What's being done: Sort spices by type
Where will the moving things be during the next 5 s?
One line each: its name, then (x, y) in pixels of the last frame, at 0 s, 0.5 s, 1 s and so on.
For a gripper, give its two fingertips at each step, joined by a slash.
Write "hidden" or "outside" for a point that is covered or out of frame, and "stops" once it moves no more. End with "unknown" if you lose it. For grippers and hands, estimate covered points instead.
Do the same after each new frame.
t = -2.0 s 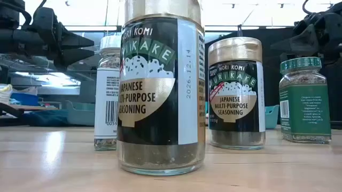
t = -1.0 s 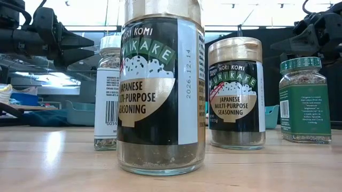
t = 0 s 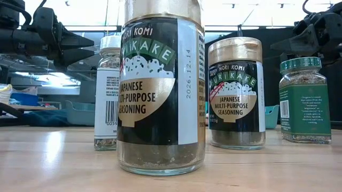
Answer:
robot's left gripper: (94, 53)/(93, 43) (94, 49)/(93, 39) (94, 45)/(92, 33) (93, 42)/(91, 28) (92, 36)/(89, 21) (88, 25)/(83, 7) outside outside outside outside outside
robot's right gripper: (271, 48)/(261, 63) (271, 48)/(261, 63) (271, 48)/(261, 63) (270, 48)/(261, 63) (269, 37)/(260, 54) outside/(268, 20) outside outside outside outside outside/(265, 19)

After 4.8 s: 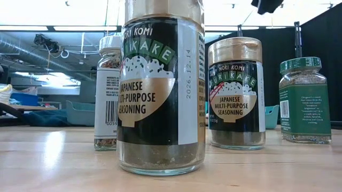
green-lidded oregano jar: (305, 100) (305, 100) (305, 100) (305, 100) (305, 100) (304, 100) (304, 100) (296, 101) (281, 97) hidden hidden
robot's left gripper: outside (120, 7)/outside (120, 8)/outside (120, 10)/outside stops
robot's right gripper: outside/(261, 11) (288, 5)/(270, 31) (299, 27)/(274, 53) (298, 31)/(273, 55) (306, 47)/(279, 69) (321, 77)/(293, 92) (312, 85)/(287, 97) (295, 88)/(278, 96) (277, 89)/(270, 95) (241, 50)/(241, 59) (229, 66)/(236, 70)

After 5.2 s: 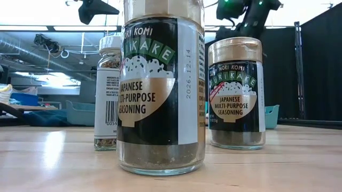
robot's left gripper: (119, 12)/outside (119, 13)/outside (119, 13)/outside (119, 13)/outside (119, 9)/outside (100, 1)/outside outside (114, 0)/outside (136, 10)/outside (134, 28)/outside (132, 35)/(125, 3)
robot's right gripper: (229, 77)/(237, 81) (227, 97)/(238, 98) (220, 95)/(233, 97) (215, 93)/(227, 96) (209, 68)/(218, 73) (213, 39)/(219, 45) (220, 33)/(222, 39) (221, 31)/(221, 37) (226, 32)/(223, 38) stops

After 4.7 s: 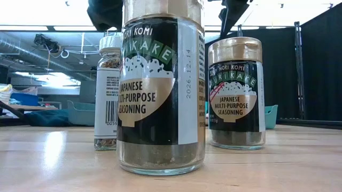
white-lidded seasoning jar: (113, 94) (113, 94) (113, 94) (113, 94) (113, 94) (112, 98) (110, 108) (108, 118) (107, 124) stops
robot's left gripper: (133, 29)/outside (132, 46)/(126, 17) (131, 56)/(124, 29) (133, 58)/(128, 34) (136, 61)/(131, 38) (134, 59)/(130, 40) (133, 59)/(130, 47) (122, 68)/(111, 58) (114, 81)/(76, 75) (124, 80)/(81, 81) (137, 90)/(94, 95)

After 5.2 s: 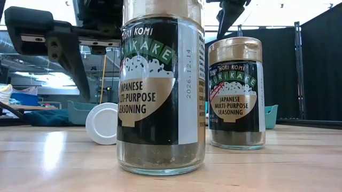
white-lidded seasoning jar: (107, 124) (108, 124) (103, 123) (111, 123) (126, 108) hidden hidden hidden hidden hidden hidden
robot's left gripper: (135, 92)/(90, 97) (137, 108)/(90, 116) (128, 129)/(86, 138) (134, 126)/(107, 133) (155, 104)/(148, 108) (162, 67)/(165, 68) (160, 41)/(169, 37) (155, 64)/(166, 62) (150, 82)/(162, 80) (155, 90)/(167, 88) (160, 93)/(173, 91)
robot's right gripper: (222, 34)/(219, 39) (221, 34)/(218, 39) (220, 33)/(217, 38) (219, 33)/(217, 38) (216, 32)/(214, 37) (217, 33)/(215, 38) (217, 33)/(215, 38) (215, 35)/(215, 39) (213, 35)/(214, 39) stops

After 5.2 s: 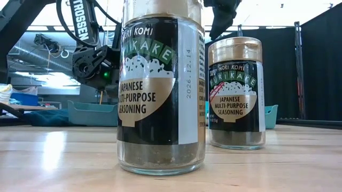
robot's left gripper: (159, 93)/(175, 91) (159, 93)/(176, 90) (161, 86)/(180, 84) (157, 66)/(176, 65) (134, 9)/(152, 6) outside outside outside outside outside outside
robot's right gripper: (211, 37)/(213, 41) (212, 38)/(213, 41) (212, 37)/(214, 41) (212, 37)/(213, 41) (211, 34)/(211, 39) outside/(185, 7) outside outside outside outside outside

